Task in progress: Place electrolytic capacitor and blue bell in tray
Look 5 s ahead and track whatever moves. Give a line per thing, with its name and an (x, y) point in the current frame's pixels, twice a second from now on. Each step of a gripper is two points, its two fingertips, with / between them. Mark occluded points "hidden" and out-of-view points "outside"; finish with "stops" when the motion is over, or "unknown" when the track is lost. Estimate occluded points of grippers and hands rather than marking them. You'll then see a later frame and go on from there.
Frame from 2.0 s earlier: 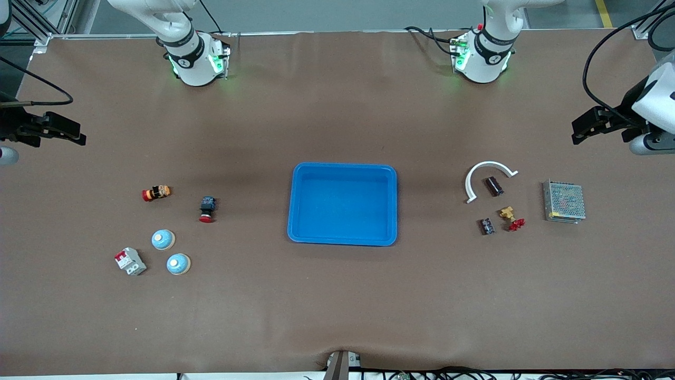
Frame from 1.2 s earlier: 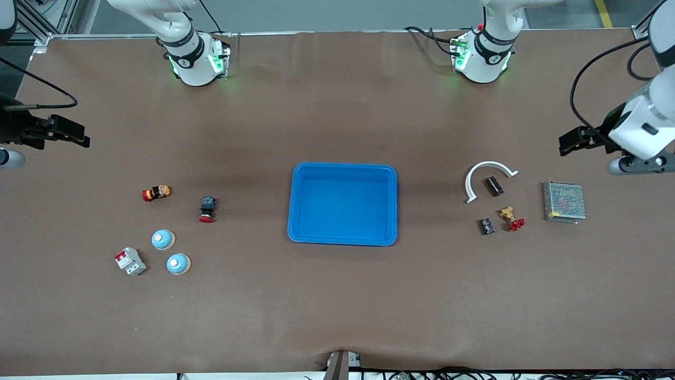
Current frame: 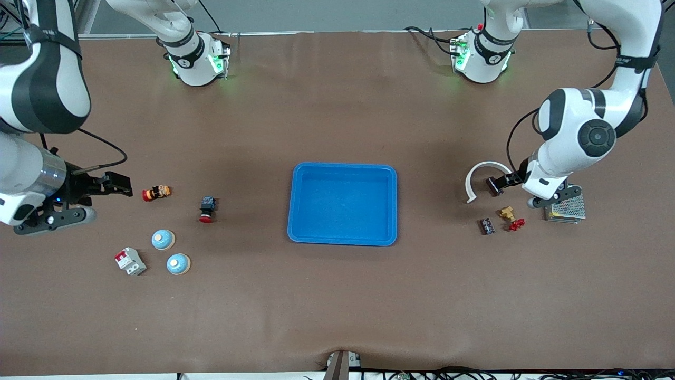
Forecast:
dark brown cylindrical capacitor: (494, 186) (494, 186) (494, 186) (497, 189) (481, 189) (442, 187) (398, 189) (379, 190) stops
robot's left gripper: (499, 187)/(526, 178) (491, 190)/(512, 183) (487, 190)/(502, 184) (490, 191)/(499, 188) (488, 190)/(497, 186) (443, 186)/(452, 182) (397, 189)/(406, 184) (384, 188)/(392, 184) (383, 188)/(391, 184) (376, 191)/(384, 186) (370, 192)/(378, 188)
robot's right gripper: (93, 202)/(130, 193) (92, 226)/(126, 206) (114, 236)/(143, 216) (135, 242)/(161, 223) (143, 246)/(166, 226) (143, 253)/(163, 230) (141, 253)/(161, 230) (145, 252)/(164, 229) (149, 252)/(168, 229) stops

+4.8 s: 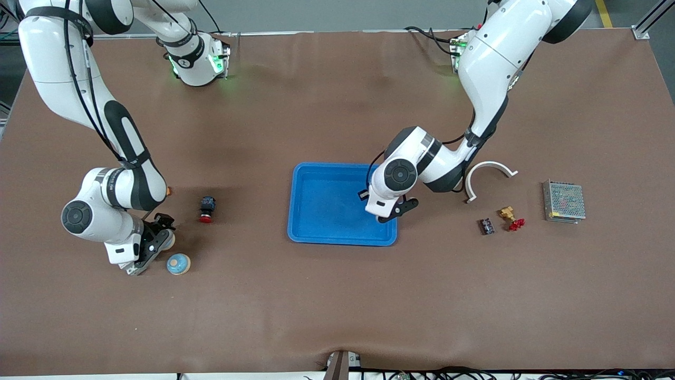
light blue bell: (162, 240) (162, 240) (162, 240) (155, 243) (162, 237) (206, 222) (252, 207) (293, 196) (312, 194) (319, 194) (321, 194)
black capacitor with grey stripe: (486, 226) (486, 226) (486, 226) hidden hidden hidden hidden (486, 226) (486, 227) (478, 230) (453, 231)
robot's left gripper: (370, 191)/(378, 187) (364, 198)/(380, 190) (380, 213)/(405, 198) (434, 226)/(460, 211) (461, 229)/(486, 214) (484, 235)/(506, 223) (481, 232)/(500, 222) (482, 229)/(494, 223) (482, 228)/(490, 224) (480, 232)/(489, 227) (452, 229)/(461, 224)
robot's right gripper: (153, 251)/(172, 229) (156, 249)/(171, 232) (157, 249)/(170, 233) (150, 249)/(165, 234) (152, 242)/(172, 232) (196, 225)/(219, 222) (254, 202)/(277, 202) (282, 192)/(305, 194) (301, 191)/(322, 192) (310, 191)/(330, 192) (310, 192)/(329, 193)

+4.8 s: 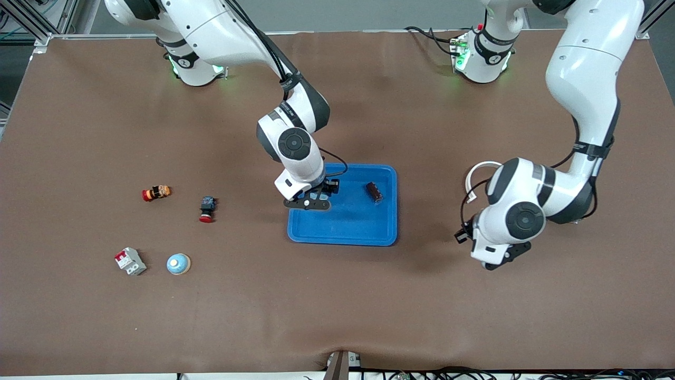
black capacitor with grey stripe: (465, 232) (426, 228) (387, 224) (372, 222) stops
robot's left gripper: (465, 232)/(474, 226) (425, 224)/(433, 218) (384, 219)/(391, 212) (370, 220)/(377, 213) (370, 221)/(377, 214) (364, 229)/(381, 211) (367, 228)/(388, 208) (392, 227)/(419, 210) (438, 225)/(469, 211) (481, 221)/(516, 211) (513, 212)/(551, 205)
robot's right gripper: (310, 192)/(329, 193) (310, 192)/(329, 193) (310, 192)/(329, 193) (312, 193)/(330, 193) (310, 192)/(332, 193) (307, 191)/(334, 192) (264, 194)/(296, 192) (212, 219)/(244, 210) (167, 243)/(198, 225) (155, 266)/(182, 245) (152, 278)/(175, 254)

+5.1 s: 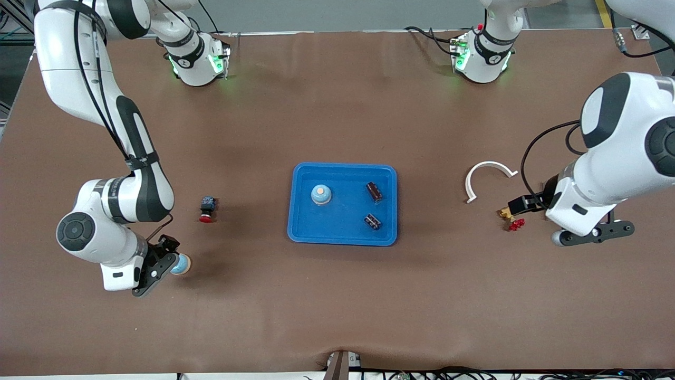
light blue bell: (178, 264) (178, 264) (178, 264) (178, 264) (178, 264) (178, 264) (180, 262) (182, 262) (185, 259) (210, 249) (243, 236)
robot's left gripper: (515, 211)/(554, 204) (529, 203)/(569, 195) (537, 194)/(579, 185) (546, 181)/(589, 172) (544, 171)/(587, 163) (580, 158)/(624, 152) (572, 128)/(620, 126) (576, 128)/(623, 126) stops
robot's right gripper: (152, 278)/(175, 254) (158, 278)/(179, 253) (164, 277)/(183, 252) (168, 275)/(186, 250) (170, 273)/(188, 249) (171, 273)/(189, 249) (174, 272)/(189, 251) (177, 271)/(189, 254) (177, 269)/(190, 252) (199, 257)/(215, 242) (238, 240)/(257, 229)

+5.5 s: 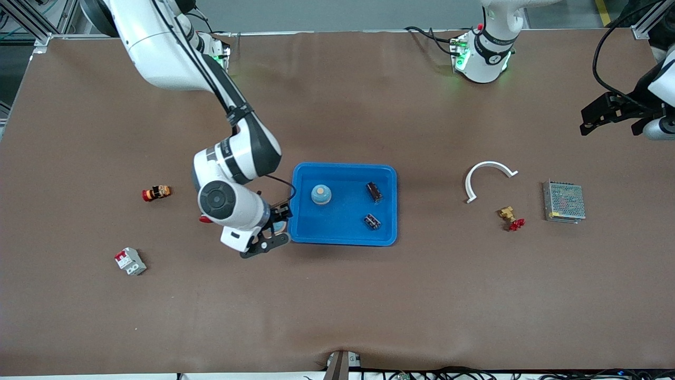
light blue bell: (275, 224) (298, 219) (311, 218) (316, 217) stops
robot's right gripper: (266, 226)/(286, 218) (288, 220)/(309, 214) (300, 220)/(319, 215) (304, 219)/(324, 214) (309, 219)/(328, 214) (311, 219)/(330, 215) (312, 218)/(331, 214) (307, 220)/(333, 214) (299, 205)/(328, 198) (259, 161)/(294, 154) (189, 111)/(228, 106)

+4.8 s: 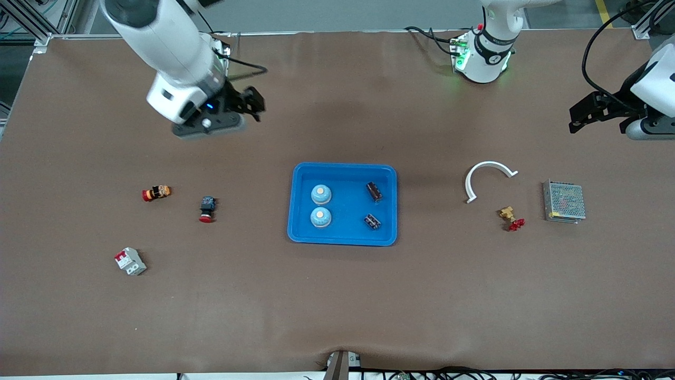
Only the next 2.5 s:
robot's right gripper: (223, 128)/(260, 120) (144, 110)/(184, 105) (71, 115)/(112, 113) (48, 117)/(89, 115) stops

